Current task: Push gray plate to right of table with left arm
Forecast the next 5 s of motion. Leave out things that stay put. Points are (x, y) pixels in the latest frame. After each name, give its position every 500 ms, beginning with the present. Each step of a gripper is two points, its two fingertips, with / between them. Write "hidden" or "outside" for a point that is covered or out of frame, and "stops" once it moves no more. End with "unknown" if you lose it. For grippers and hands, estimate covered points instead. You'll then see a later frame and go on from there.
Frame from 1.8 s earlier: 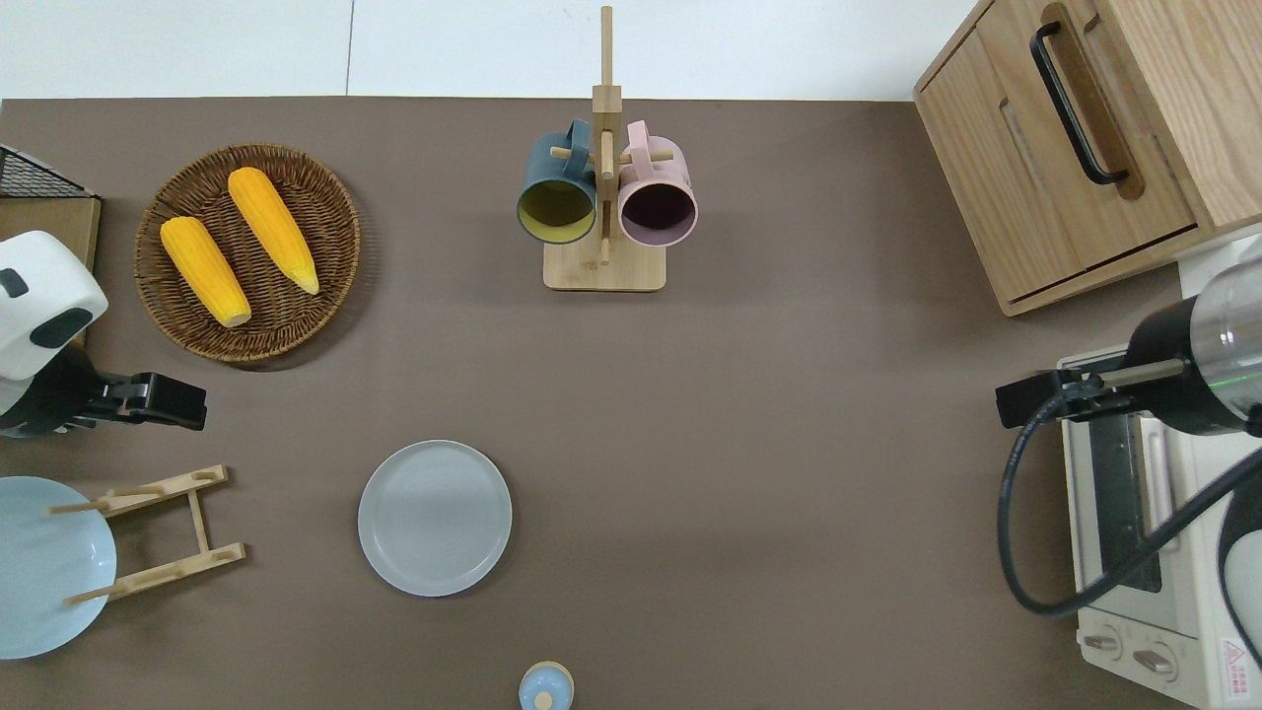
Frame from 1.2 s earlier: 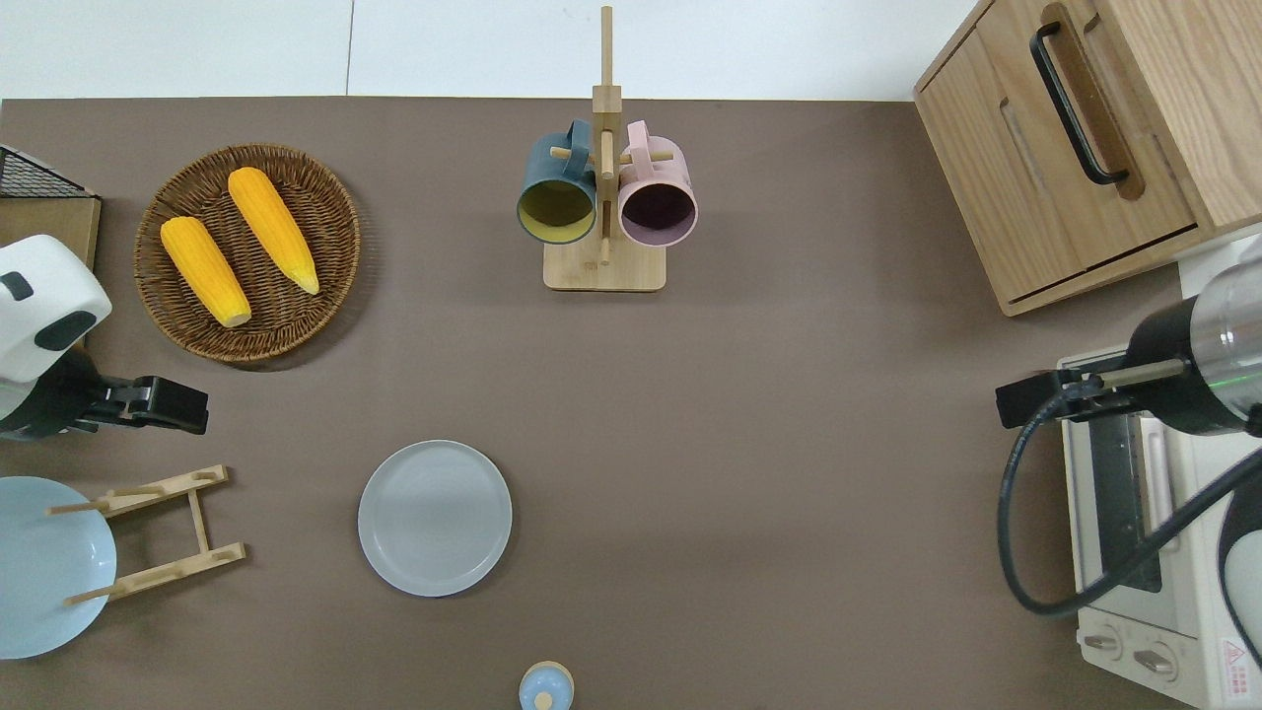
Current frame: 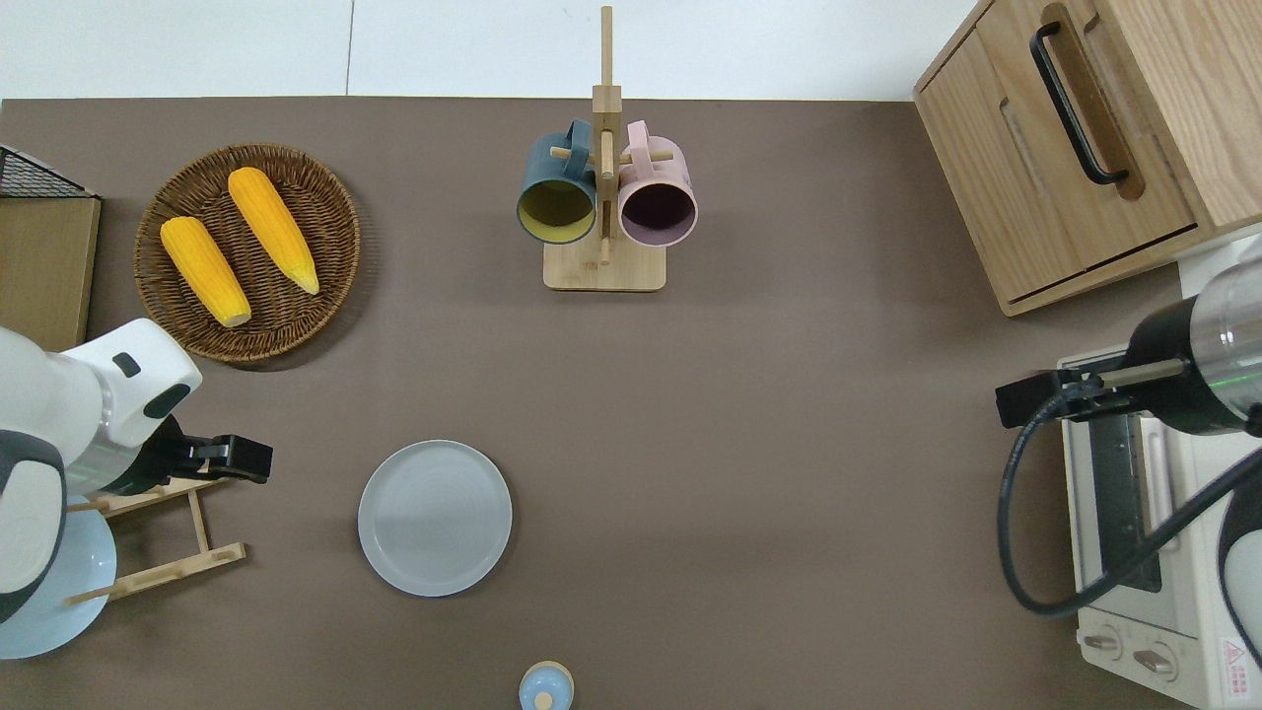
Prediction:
gray plate: (434, 517) (434, 517) (434, 517) (434, 517) (434, 517) (434, 517) (437, 517) (459, 512) (487, 508) (512, 504) (566, 498)
robot's left gripper: (264, 476)/(175, 479) (307, 509)/(225, 516) (370, 523)/(292, 533) (381, 525)/(306, 537) (389, 523)/(319, 535) (384, 524)/(339, 532) (380, 525)/(356, 529) (377, 527)/(373, 528) (427, 535)/(425, 536) (453, 536)/(451, 537) (508, 530)/(506, 532)

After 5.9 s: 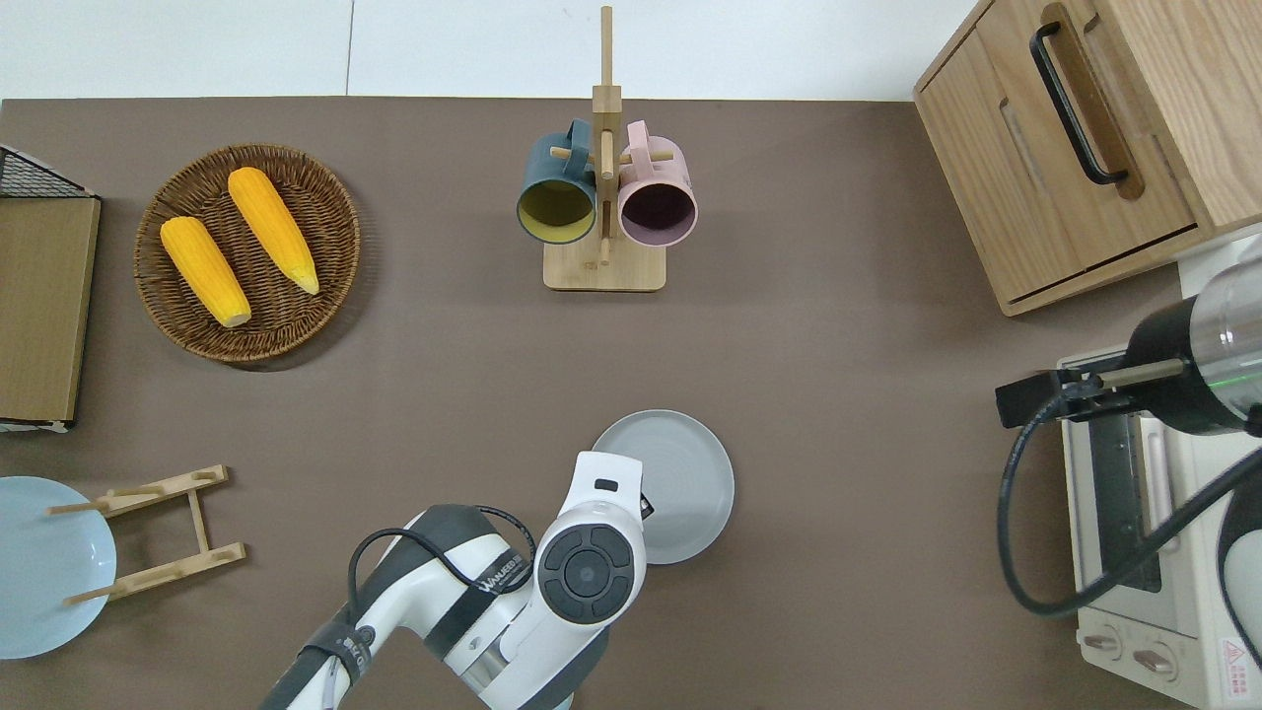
gray plate: (659, 487) (700, 486) (739, 486) (763, 491) (788, 496) (793, 495) stops
robot's left gripper: (603, 527)/(600, 529) (646, 528)/(644, 530) (689, 529)/(687, 531) (724, 545)/(722, 547) (744, 543)/(742, 545) (751, 526)/(735, 542) (762, 508)/(712, 557) (686, 461)/(628, 499) (560, 397)/(487, 425) (380, 371)/(286, 394) (177, 407)/(69, 420)

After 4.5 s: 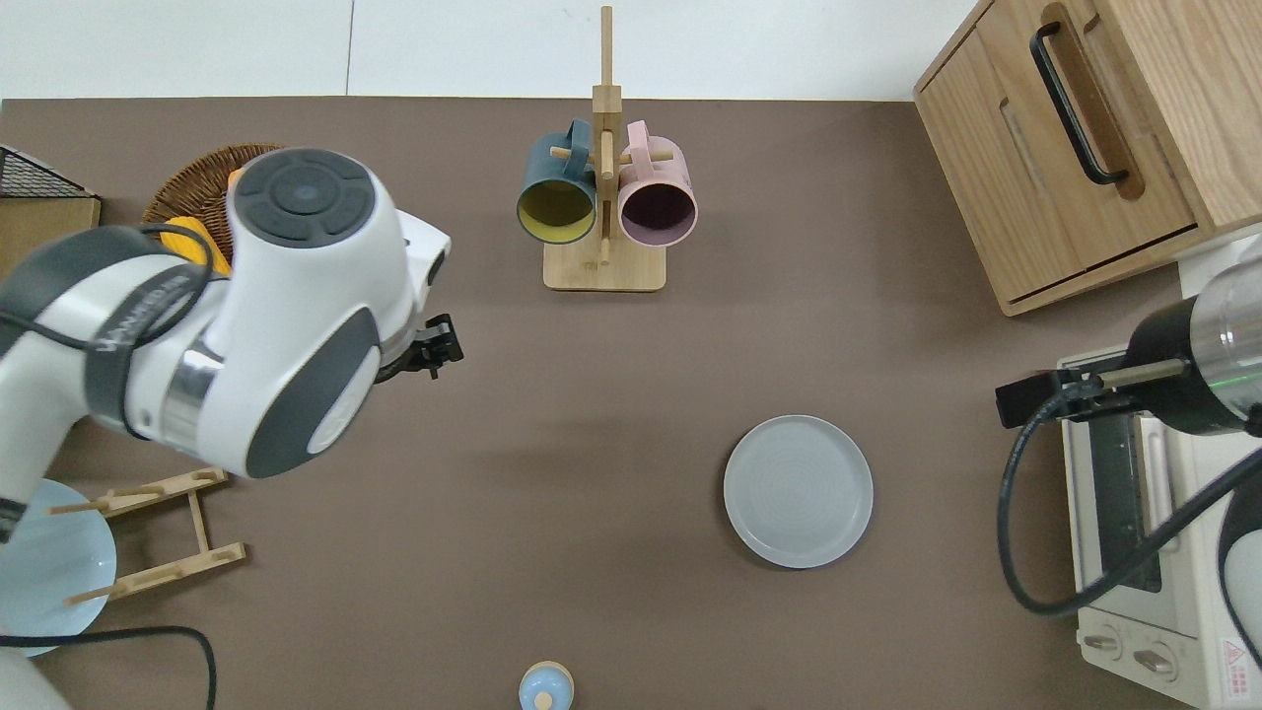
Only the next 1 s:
robot's left gripper: (370, 371)/(275, 393) (172, 414)/(64, 426) (190, 448)/(86, 460)

